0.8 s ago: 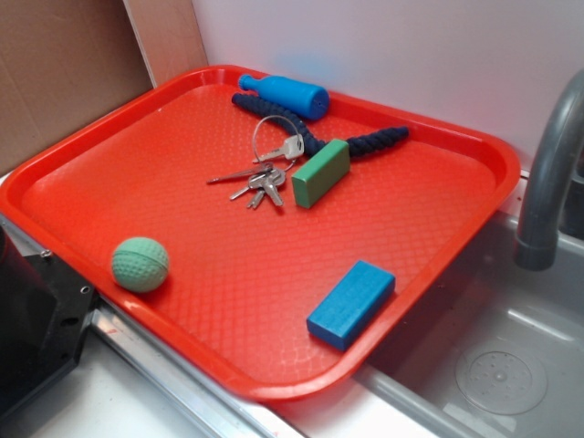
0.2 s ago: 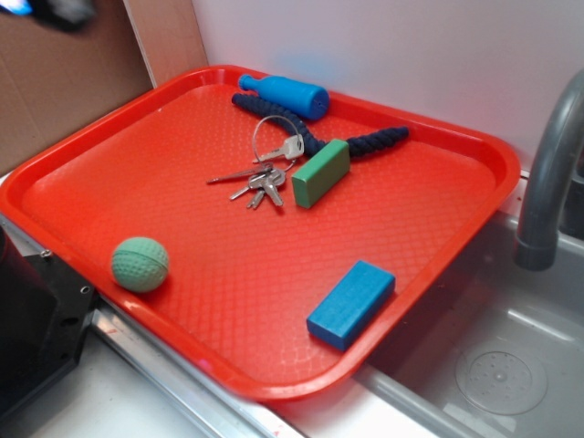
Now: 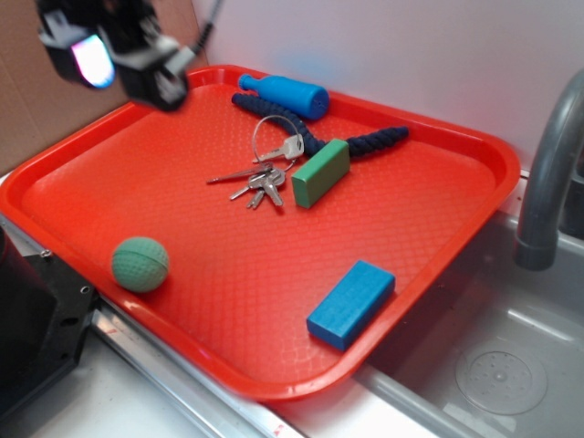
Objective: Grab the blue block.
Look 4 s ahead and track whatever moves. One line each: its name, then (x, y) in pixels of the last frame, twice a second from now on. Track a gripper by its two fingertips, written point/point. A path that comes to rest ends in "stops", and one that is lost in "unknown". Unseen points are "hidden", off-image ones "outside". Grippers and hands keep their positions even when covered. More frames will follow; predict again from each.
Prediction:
blue block: (351, 304) (351, 304) (351, 304) (349, 302) (349, 301) (323, 291) (299, 283) (245, 243) (149, 124)
robot's right gripper: (117, 98)/(176, 114) (222, 224)/(286, 245) (286, 265)/(354, 295) (329, 270)/(402, 296) (333, 292)/(407, 325) (283, 286)/(349, 312) (289, 295)/(348, 325) (282, 291)/(327, 322) (162, 118)/(202, 133)

